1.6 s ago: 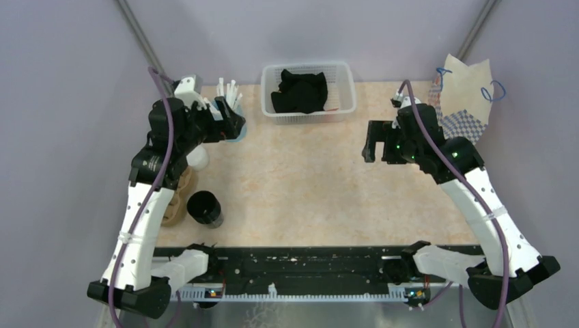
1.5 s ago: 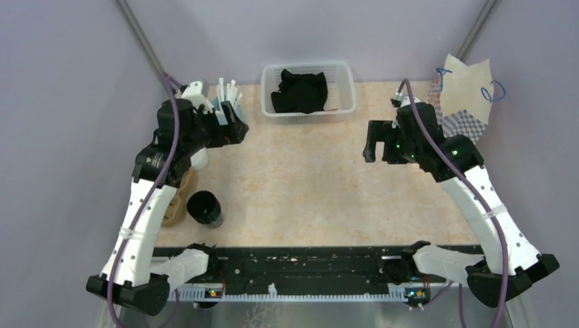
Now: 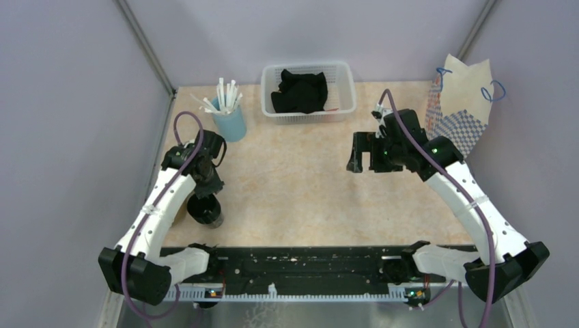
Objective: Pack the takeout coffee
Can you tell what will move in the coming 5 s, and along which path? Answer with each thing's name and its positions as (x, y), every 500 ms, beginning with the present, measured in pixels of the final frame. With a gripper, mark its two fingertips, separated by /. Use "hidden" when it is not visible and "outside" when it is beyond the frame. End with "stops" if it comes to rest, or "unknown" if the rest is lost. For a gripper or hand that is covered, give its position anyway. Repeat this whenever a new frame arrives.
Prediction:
black coffee cup: (204, 208) (203, 208) (202, 208) (201, 208) (202, 210) (199, 207) (197, 205) (192, 171) (255, 157) (304, 159) (317, 164)
robot's left gripper: (208, 195)/(214, 193) (209, 192)/(212, 190) (209, 192)/(211, 191) (209, 193)/(209, 193) (208, 194)/(210, 193) (209, 193)/(209, 193) (206, 192)/(206, 192) (197, 164)/(197, 164) (262, 137)/(262, 137) (315, 155)/(315, 155) (330, 161)/(330, 161)
robot's right gripper: (349, 167)/(376, 166) (347, 167)/(374, 167) (347, 168)/(374, 168) (347, 168)/(374, 168) (347, 168)/(373, 168) (346, 169)/(372, 169) (346, 170)/(372, 170) (346, 170)/(372, 170) (357, 167)/(386, 169) (375, 162)/(405, 168) (381, 164)/(412, 172)

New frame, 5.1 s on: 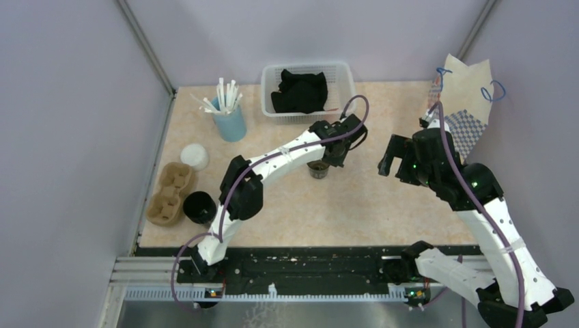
robot's left gripper: (331, 163)/(331, 163) (335, 156)/(335, 156) (332, 146)/(344, 152) (230, 132)/(258, 134) (178, 149)/(193, 136) (200, 150)/(206, 143) (203, 149)/(207, 145) (201, 149)/(205, 146) (204, 147)/(205, 147) (203, 145)/(203, 145) (193, 135)/(193, 135)
robot's right gripper: (381, 164)/(412, 172) (382, 165)/(413, 173) (381, 165)/(412, 172) (359, 165)/(388, 165) (341, 160)/(367, 159) (345, 155)/(371, 154) stops

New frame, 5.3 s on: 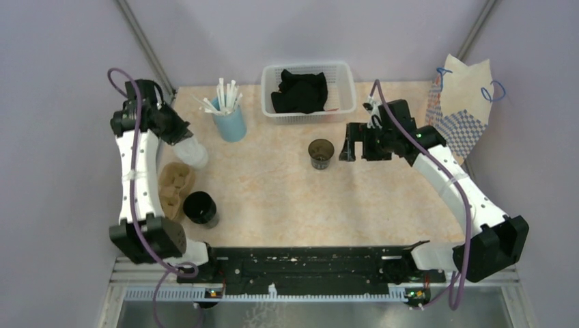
white cup lid: (187, 149) (270, 134) (305, 123) (310, 126) (313, 129) (316, 131) (321, 133) (324, 140) (326, 148) stops
robot's left gripper: (192, 134)/(192, 134) (263, 129)/(263, 129) (300, 116)/(300, 116) (308, 120)/(308, 120) (309, 122)/(309, 122) (310, 123)/(310, 123) (307, 130)/(309, 125) (287, 144)/(301, 136) (267, 153)/(287, 146) stops
robot's right gripper: (341, 157)/(365, 156) (320, 164)/(334, 169) (317, 130)/(324, 136) (313, 126)/(322, 133) (312, 127)/(320, 133) (312, 127)/(319, 133) (314, 131)/(323, 138) (316, 130)/(336, 129) (316, 153)/(336, 145) stops

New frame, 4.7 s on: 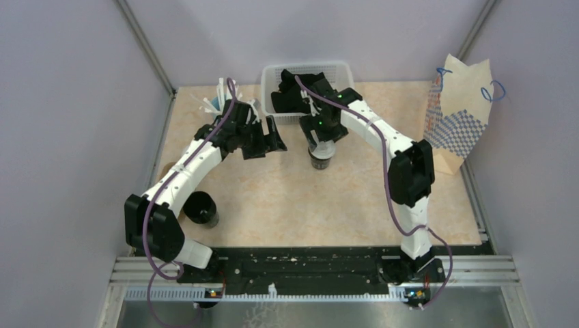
robot's left gripper: (266, 155)/(286, 149) (266, 155)/(286, 148) (265, 154)/(284, 148) (265, 154)/(285, 148) (272, 156)/(291, 149) (298, 154)/(313, 143) (305, 153)/(317, 143) (306, 155)/(317, 144) stops
robot's right gripper: (312, 150)/(332, 142) (312, 151)/(332, 143) (312, 152)/(332, 144) (310, 152)/(332, 143) (311, 145)/(335, 137) (334, 134)/(349, 141) (328, 139)/(338, 145) (327, 138)/(335, 143) stops

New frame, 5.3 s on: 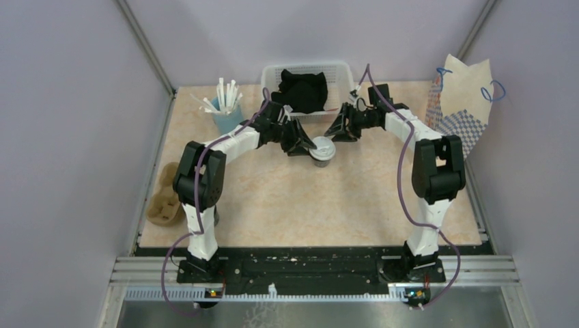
robot's right gripper: (324, 136)/(330, 141) (328, 136)/(336, 143) (328, 139)/(338, 146) (326, 149)/(334, 156) (328, 145)/(336, 154) (331, 155)/(335, 160) stops

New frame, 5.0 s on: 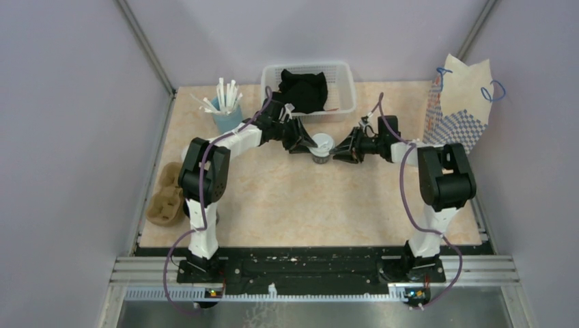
black coffee cup: (321, 150) (323, 149) (323, 149) (322, 149) (323, 154) (326, 179) (321, 195) (317, 198) stops
white cup lid: (322, 144) (323, 143) (323, 143) (322, 143) (322, 147) (324, 166) (316, 182) (307, 188) (304, 186) stops
robot's left gripper: (311, 151)/(317, 146) (309, 152)/(319, 144) (303, 147)/(315, 136) (306, 148)/(315, 139) (305, 148)/(314, 139) (303, 150)/(314, 142) (297, 171)/(313, 161) (300, 190)/(315, 182) (298, 190)/(314, 182) (287, 182)/(305, 172) (291, 188)/(307, 178)
robot's right gripper: (331, 154)/(333, 158) (336, 148)/(341, 156) (331, 137)/(337, 147) (330, 140)/(335, 149) (320, 133)/(328, 145) (322, 146)/(331, 157) (329, 156)/(347, 163) (316, 198)/(335, 199) (313, 200)/(331, 194) (313, 201)/(326, 190) (311, 205)/(324, 190)

